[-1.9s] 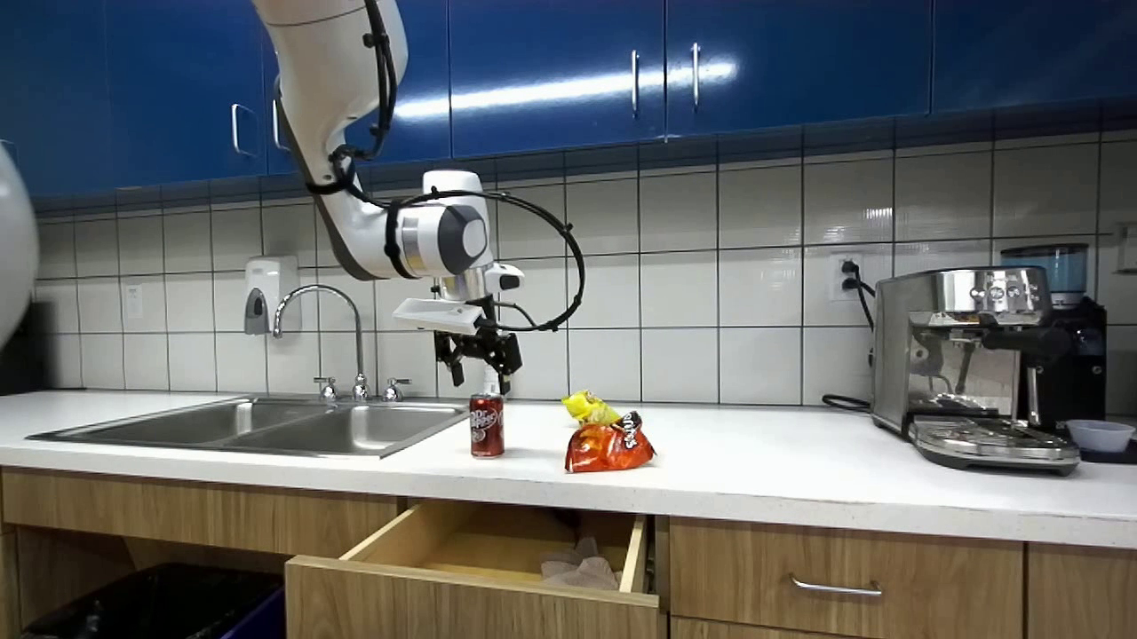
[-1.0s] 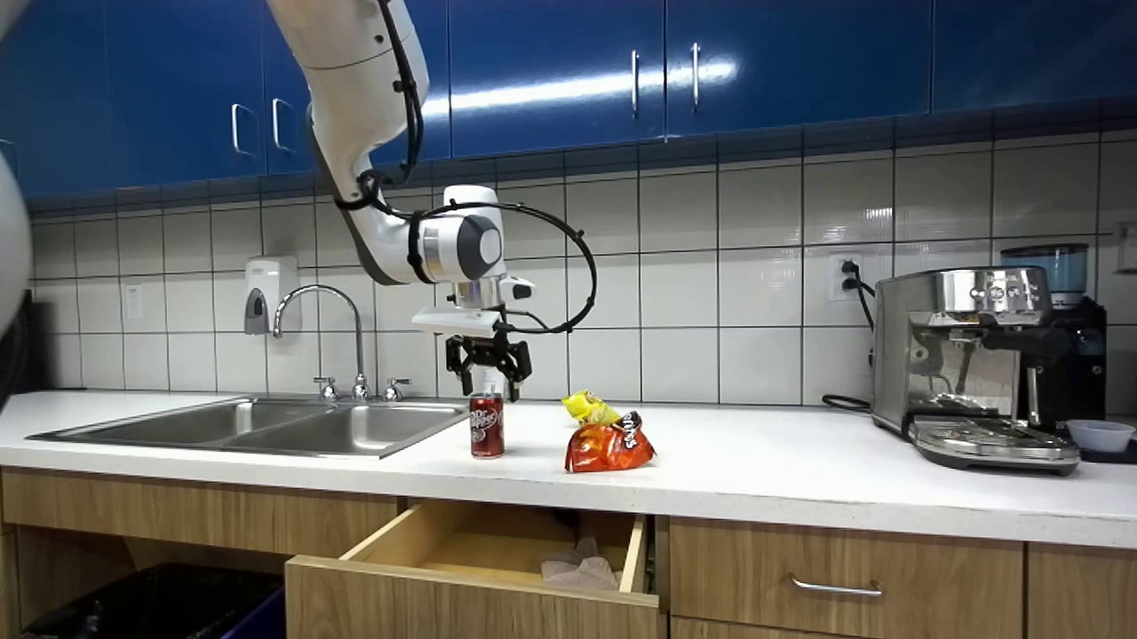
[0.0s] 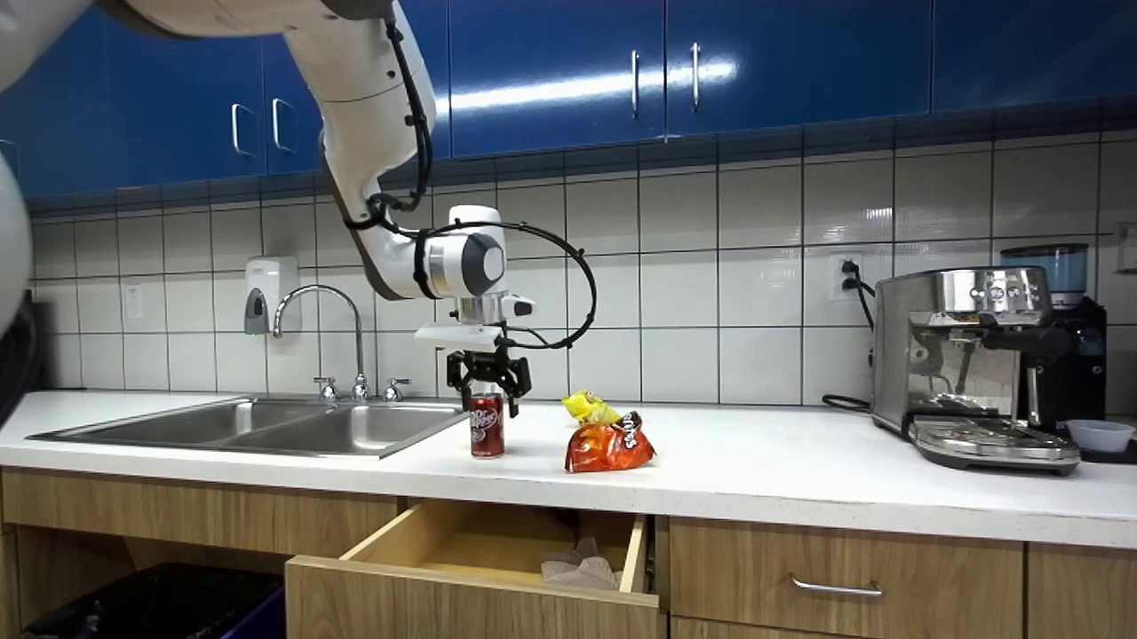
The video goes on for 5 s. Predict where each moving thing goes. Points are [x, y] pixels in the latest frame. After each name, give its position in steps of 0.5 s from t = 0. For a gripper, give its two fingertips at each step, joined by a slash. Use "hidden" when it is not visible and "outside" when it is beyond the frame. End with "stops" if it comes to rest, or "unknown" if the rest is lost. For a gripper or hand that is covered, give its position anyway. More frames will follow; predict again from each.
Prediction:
red Dr Pepper can: [487, 426] [487, 426] [483, 426] [480, 426] [471, 425] [461, 424] [451, 422] [445, 432] [442, 448] [441, 466] [445, 484]
gripper: [513, 416]/[469, 411] [508, 417]/[466, 412] [503, 419]/[473, 416] [501, 419]/[471, 416] [495, 414]/[464, 410] [484, 414]/[451, 411] [474, 414]/[439, 411] [469, 422]/[433, 419] [465, 438]/[428, 436] [465, 454]/[426, 451] [469, 472]/[430, 469]

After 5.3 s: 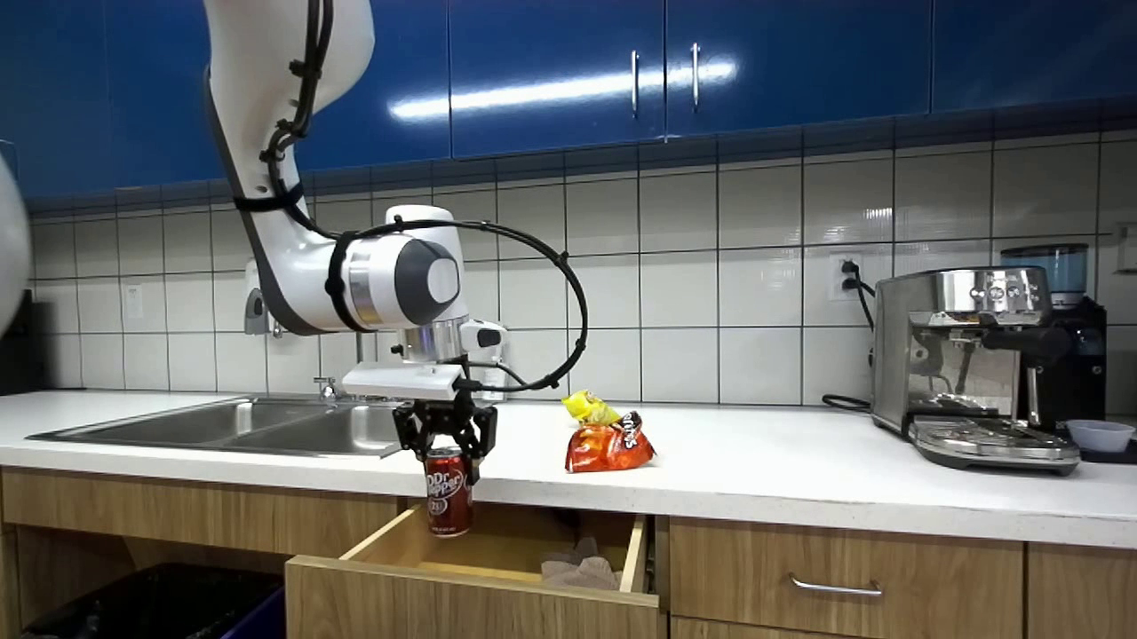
red Dr Pepper can: [448, 493] [452, 506] [454, 520] [457, 536] [457, 543] [458, 550] [456, 554] [445, 555] [444, 562] stops
gripper: [472, 481]/[433, 478] [474, 493]/[435, 490] [477, 507]/[438, 504] [481, 525]/[442, 522] [485, 538]/[446, 535] [486, 544]/[448, 540] [479, 540]/[441, 536] [466, 540]/[429, 534] [466, 548]/[429, 542] stops

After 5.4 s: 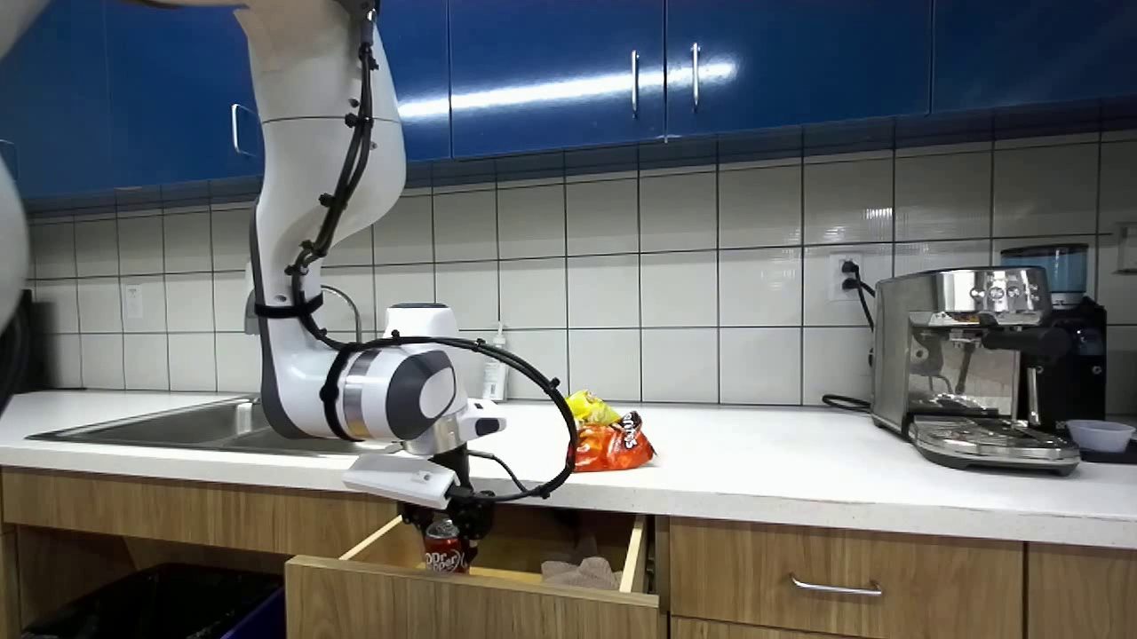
gripper: [469, 556]/[432, 549] [478, 552]/[423, 542] [474, 547]/[419, 538] [470, 535]/[415, 526] [466, 522]/[410, 513] [464, 515]/[408, 505] [464, 517]/[408, 506] [464, 517]/[407, 507] [448, 518]/[389, 509] [439, 519]/[376, 511] [419, 506]/[357, 494]

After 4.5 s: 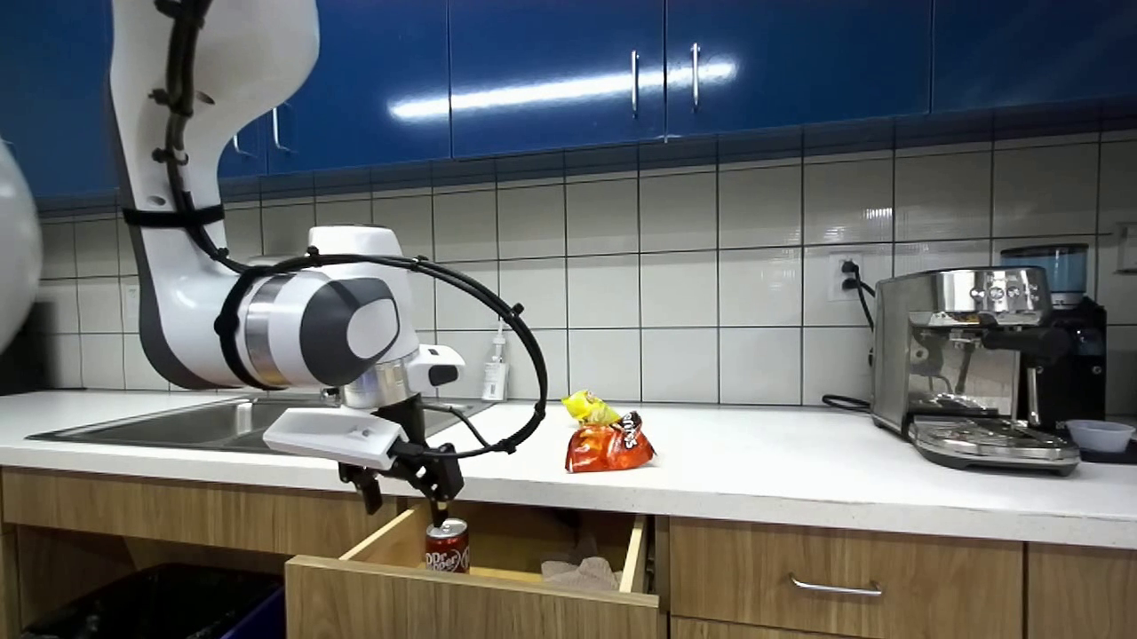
gripper: [439, 519]/[376, 511] [419, 504]/[357, 492] [432, 506]/[367, 489] [432, 527]/[363, 508] [423, 543]/[349, 528] [419, 558]/[343, 544] [416, 573]/[339, 562] [420, 584]/[343, 577] [425, 594]/[348, 589] [431, 604]/[355, 597] [442, 605]/[368, 597]

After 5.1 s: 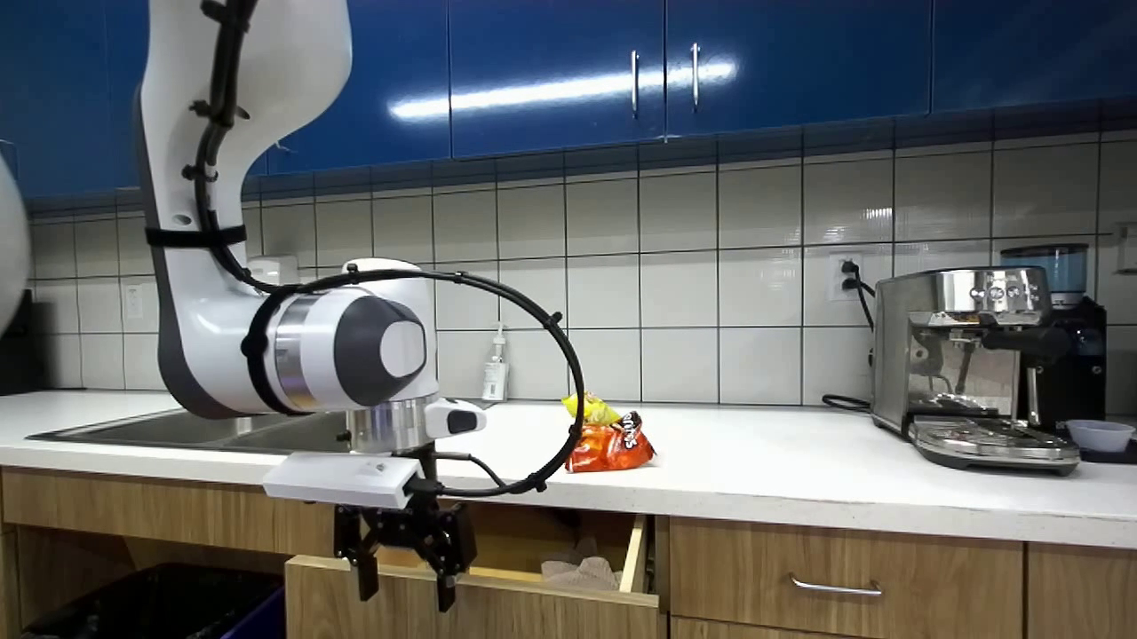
red Dr Pepper can: hidden [448, 568] [448, 568] [451, 565] [453, 562] [456, 559] [462, 556] [467, 551] [472, 546] [478, 542] [480, 540]
wooden drawer with metal handle: [474, 582] [474, 582] [476, 582] [479, 581] [482, 580] [485, 579] [489, 579] [495, 577] [500, 576] stops
gripper: [444, 604]/[370, 597] [457, 596]/[383, 589] [463, 598]/[390, 592] [469, 593]/[397, 587] [473, 588]/[402, 581] [478, 583]/[409, 577] [484, 577]/[416, 572] [492, 571]/[426, 567] [499, 566]/[435, 561] [504, 561]/[441, 557] [508, 557]/[445, 554]

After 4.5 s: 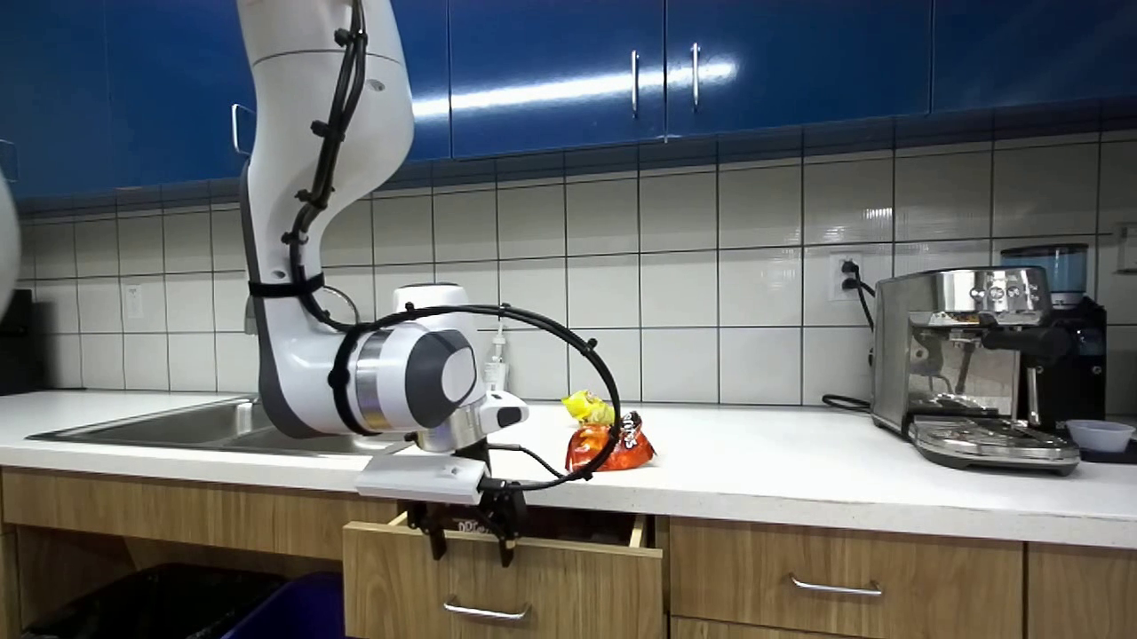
gripper: [505, 560]/[441, 557] [508, 557]/[445, 554] [511, 554]/[448, 552] [515, 552]/[453, 549] [520, 548]/[459, 546] [522, 546]/[462, 544] [525, 544]/[465, 542] [533, 541]/[473, 539] stops

